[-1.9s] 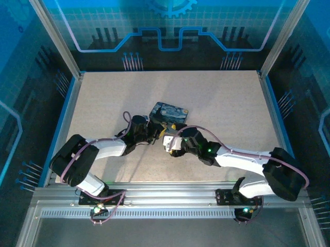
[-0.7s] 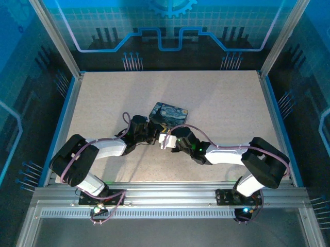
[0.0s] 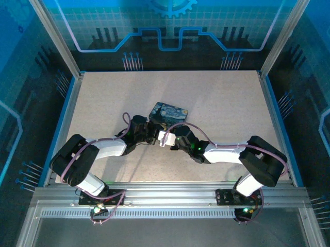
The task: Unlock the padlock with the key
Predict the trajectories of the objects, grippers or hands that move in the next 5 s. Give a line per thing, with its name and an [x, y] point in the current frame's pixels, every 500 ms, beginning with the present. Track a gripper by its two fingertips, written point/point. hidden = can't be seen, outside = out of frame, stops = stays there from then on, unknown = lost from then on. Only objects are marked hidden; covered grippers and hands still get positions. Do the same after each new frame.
small silver key: hidden hidden hidden hidden hidden [173, 132] hidden hidden hidden [170, 141] [169, 140]
robot's left gripper: [164, 130]/[165, 129] [164, 130]/[165, 129] [164, 130]/[165, 129] [164, 130]/[164, 129] [164, 132]/[165, 129] [159, 130]/[161, 124] [145, 126]/[152, 117] [146, 118]/[155, 110] [151, 122]/[159, 116] [152, 121]/[159, 117] [150, 126]/[156, 121]
robot's right gripper: [168, 132]/[168, 132] [168, 132]/[169, 131] [168, 132]/[168, 132] [168, 132]/[168, 132] [170, 132]/[170, 132] [174, 132]/[174, 132] [174, 133]/[175, 133] [175, 134]/[175, 134] [175, 135]/[176, 136] [173, 134]/[178, 135] [173, 125]/[178, 125]

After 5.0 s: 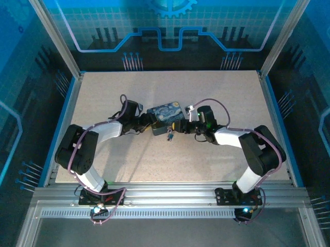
robot's right gripper: [173, 125]/[178, 125] [173, 129]/[179, 128] [171, 132]/[176, 132] [169, 130]/[173, 131] [168, 130]/[171, 130] [168, 130]/[171, 131] [167, 131]/[171, 131] [168, 131]/[170, 131] [170, 131]/[170, 131] [172, 132]/[173, 132] [175, 132]/[175, 132]

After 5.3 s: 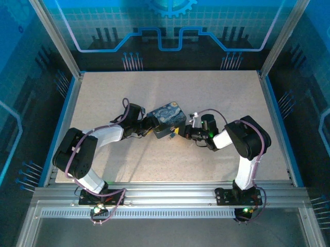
Starry Night tin box: [167, 120] [167, 119] [167, 118] [169, 116] [171, 110] stops
small blue padlock: [173, 134] [176, 133] [178, 132] [182, 135] [187, 143] [191, 151] [191, 151] [191, 152] [185, 152] [181, 152] [180, 152]
small silver key: [170, 138] [172, 137] [175, 136] [179, 139] [185, 148] [190, 156] [191, 157] [191, 158] [186, 158] [182, 158] [181, 157]
robot's left gripper: [153, 130]/[159, 125] [153, 130]/[159, 125] [153, 128]/[159, 123] [150, 120]/[157, 115] [153, 110]/[160, 106] [151, 110]/[161, 104] [141, 111]/[154, 103] [129, 120]/[142, 113] [126, 125]/[140, 117] stops
robot's right gripper: [176, 131]/[176, 131] [178, 129]/[178, 129] [182, 129]/[182, 129] [185, 131]/[185, 131] [190, 139]/[190, 139] [193, 147]/[193, 147] [193, 147]/[193, 147] [192, 149]/[192, 148] [186, 148]/[186, 148] [180, 148]/[180, 148] [179, 148]/[179, 148]

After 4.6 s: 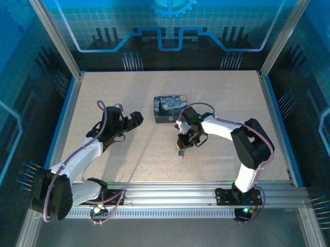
robot's left gripper: [126, 125]/[140, 117] [126, 125]/[140, 118] [126, 126]/[140, 118] [126, 126]/[140, 119] [126, 127]/[140, 119] [126, 127]/[140, 120] [124, 127]/[138, 119] [115, 126]/[130, 118] [98, 123]/[115, 115] [96, 120]/[114, 114] [99, 117]/[117, 113]
robot's right gripper: [180, 148]/[180, 148] [178, 148]/[178, 148] [178, 148]/[178, 148] [179, 147]/[179, 147] [179, 147]/[180, 147] [179, 145]/[181, 145] [182, 136]/[187, 135] [198, 125]/[205, 123] [214, 119]/[230, 120] [220, 115]/[237, 115] [219, 115]/[237, 114]

